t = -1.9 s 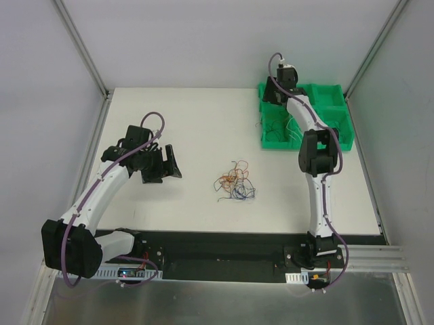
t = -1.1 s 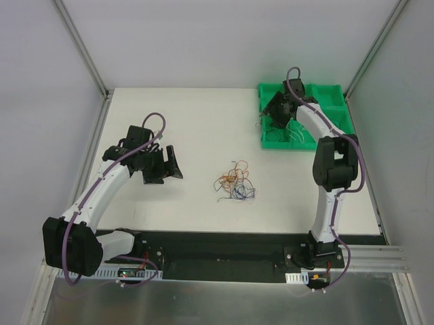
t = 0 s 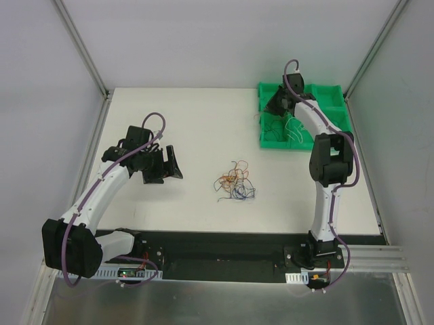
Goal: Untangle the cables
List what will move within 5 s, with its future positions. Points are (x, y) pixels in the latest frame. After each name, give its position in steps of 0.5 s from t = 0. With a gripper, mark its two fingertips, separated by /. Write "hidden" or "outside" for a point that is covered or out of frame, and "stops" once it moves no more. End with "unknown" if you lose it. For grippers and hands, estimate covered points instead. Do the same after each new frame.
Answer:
red cable: (267, 108) (276, 96) (274, 98) stops
dark purple cable: (237, 190) (237, 190) (237, 190) (237, 190) (237, 190) (237, 190) (234, 190) (230, 188) stops
blue cable: (241, 192) (241, 192) (241, 192) (241, 192) (241, 192) (241, 192) (237, 188) (233, 183) (233, 181) (232, 181) (229, 180)
white cable: (239, 187) (239, 187) (239, 187) (239, 187) (239, 187) (239, 187) (236, 185) (231, 181) stops
red cable: (236, 176) (236, 176) (236, 176) (236, 176) (236, 176) (236, 176) (226, 172) (182, 150) (126, 121) (209, 146) (200, 163)
yellow-orange cable: (229, 179) (229, 179) (229, 179) (229, 179) (229, 179) (229, 179) (220, 170) (174, 139) (114, 111) (196, 154) (186, 174)
dark brown cable: (224, 182) (224, 182) (224, 182) (224, 182) (224, 182) (224, 182) (215, 165) (167, 116) (103, 76) (190, 146) (192, 175)
robot's left gripper: (164, 181)/(182, 176) (164, 181)/(182, 176) (164, 183)/(182, 178) (172, 181)/(189, 177) (201, 183)/(216, 180) (217, 187)/(222, 186) (219, 171)/(220, 171) (168, 91)/(169, 91) (137, 59)/(139, 59) (182, 142)/(183, 142) (183, 155)/(200, 153)
robot's right gripper: (265, 110)/(265, 110) (270, 78)/(270, 78) (276, 92)/(276, 92) (275, 92)/(283, 99) (251, 168)/(262, 169) (246, 192)/(256, 191) (236, 190)/(242, 189) (242, 183)/(242, 183) (245, 183)/(245, 183) (240, 182)/(251, 181) (233, 192)/(233, 192)

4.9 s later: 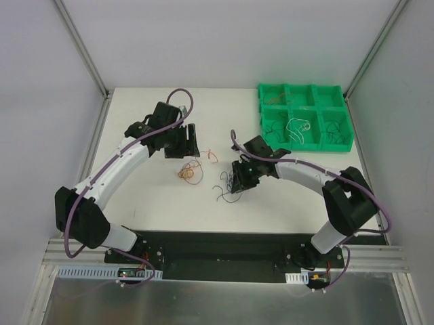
dark purple cable: (229, 188) (221, 172) (243, 156) (265, 100) (278, 176) (276, 180) (275, 180) (287, 165) (311, 139) (335, 122) (335, 128)
blue cable: (232, 181) (213, 170) (229, 155) (223, 176) stops
white cable: (232, 181) (214, 171) (224, 158) (220, 173) stops
red cable: (201, 162) (193, 169) (200, 166) stops
robot's left gripper: (184, 156)/(199, 155) (207, 151)/(223, 153) (225, 153)/(230, 153) (210, 173)/(213, 173) (204, 169)/(211, 169) (202, 169)/(212, 169) (201, 169)/(211, 169) (199, 172)/(210, 172) (199, 173)/(210, 173) (197, 172)/(208, 173) (195, 174)/(207, 175)
robot's right gripper: (232, 192)/(235, 191) (224, 159)/(224, 159) (222, 132)/(222, 132) (272, 75)/(272, 75) (272, 140)/(272, 140) (275, 178)/(275, 178) (254, 175)/(265, 175) (257, 177)/(259, 176) (286, 137)/(286, 137) (339, 96)/(339, 96) (323, 121)/(323, 121)

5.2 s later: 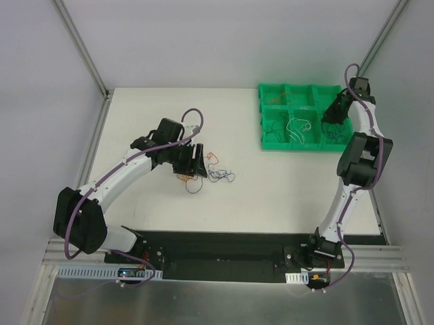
blue cable: (221, 176) (221, 176) (221, 176) (221, 176) (221, 176) (221, 176) (221, 176) (221, 176) (244, 140) (275, 91) (292, 80)
robot's left gripper: (195, 174)/(207, 175) (194, 176)/(206, 177) (192, 177)/(204, 178) (192, 178)/(204, 179) (193, 180)/(206, 181) (199, 176)/(213, 172) (200, 176)/(215, 173) (202, 176)/(219, 174) (208, 178)/(222, 177) (204, 179)/(215, 178) (197, 173)/(214, 173)
robot's right gripper: (323, 120)/(323, 120) (328, 124)/(328, 124) (324, 115)/(328, 119) (330, 116)/(341, 126) (277, 158)/(291, 161) (232, 181)/(242, 182) (233, 179)/(238, 180) (233, 177)/(233, 177) (237, 156)/(237, 156) (289, 78)/(289, 78) (314, 69)/(314, 69)

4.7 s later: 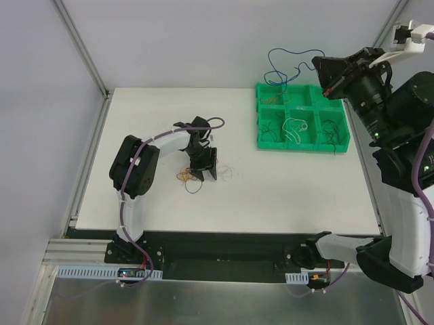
blue cable: (289, 69) (296, 90) (298, 97) (298, 94) (297, 99) stops
robot's left gripper: (202, 180)/(214, 179) (200, 161)/(217, 161) (186, 150)/(204, 151) (175, 145)/(192, 143) (170, 144)/(186, 140) (180, 158)/(195, 155) (185, 180)/(202, 178) (188, 186)/(204, 183) (195, 177)/(212, 174) (199, 172)/(216, 170) (196, 174)/(213, 173)
robot's right gripper: (315, 57)/(315, 57) (317, 83)/(317, 83) (321, 87)/(321, 87) (314, 90)/(314, 90) (305, 90)/(307, 91) (290, 110)/(301, 115) (232, 164)/(245, 166) (226, 173)/(234, 176) (232, 172)/(232, 172) (225, 161)/(234, 163) (225, 165)/(231, 166)

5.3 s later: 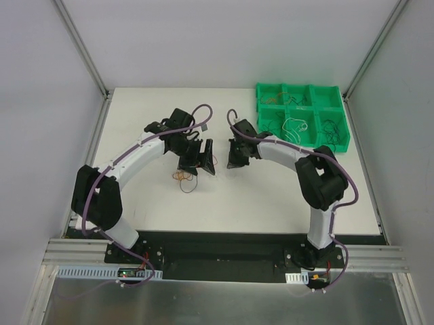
white cable: (216, 170) (222, 171) (228, 172) (237, 155) (248, 131) (274, 119) (293, 123) (296, 126) stops
yellow-orange cable: (183, 175) (183, 175) (183, 175) (183, 175) (183, 175) (183, 175) (183, 175) (183, 175) (183, 175) (185, 175) (199, 175)
dark brown cable: (186, 180) (186, 180) (186, 180) (186, 180) (186, 180) (186, 180) (186, 180) (186, 180) (186, 180) (188, 180) (200, 182)
robot's left gripper: (198, 174)/(215, 173) (211, 171)/(227, 170) (225, 174)/(235, 177) (237, 178)/(240, 179) (229, 177)/(229, 177) (214, 175)/(223, 175) (203, 164)/(216, 164) (195, 159)/(209, 158) (183, 177)/(196, 174) (170, 188)/(185, 185) (167, 191)/(185, 189)
robot's right gripper: (228, 167)/(228, 167) (229, 163)/(229, 163) (230, 160)/(230, 160) (232, 151)/(232, 151) (250, 114)/(250, 114) (276, 101)/(276, 101) (302, 114)/(302, 114) (299, 120)/(308, 125) (239, 137)/(248, 137) (203, 161)/(211, 167) (205, 163)/(205, 163)

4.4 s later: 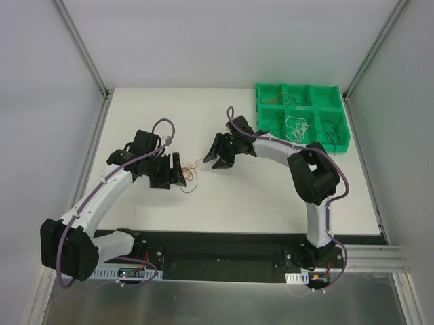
red cable: (201, 165) (206, 163) (211, 162) (215, 154) (213, 144) (212, 132) (224, 100) (251, 89) (268, 93) (273, 90) (273, 97)
yellow-orange cable: (183, 175) (197, 175) (211, 176) (217, 172) (215, 167) (217, 165) (208, 170) (202, 174) stops
dark brown cable: (186, 180) (198, 182) (210, 184) (221, 179) (215, 176) (214, 174) (208, 169) (205, 167) stops
robot's left gripper: (171, 186)/(186, 184) (166, 191)/(184, 188) (181, 178)/(198, 173) (203, 177)/(214, 174) (192, 161)/(207, 163) (210, 155)/(219, 155) (199, 180)/(204, 179) (191, 176)/(204, 174) (191, 160)/(207, 159) (187, 162)/(202, 162) (182, 153)/(197, 152)
robot's right gripper: (204, 161)/(213, 166) (205, 163)/(206, 163) (206, 151)/(206, 151) (210, 137)/(210, 137) (209, 127)/(209, 127) (203, 115)/(203, 115) (219, 50)/(219, 50) (244, 69)/(244, 69) (274, 69)/(274, 69) (281, 66)/(281, 66) (276, 87)/(276, 87)

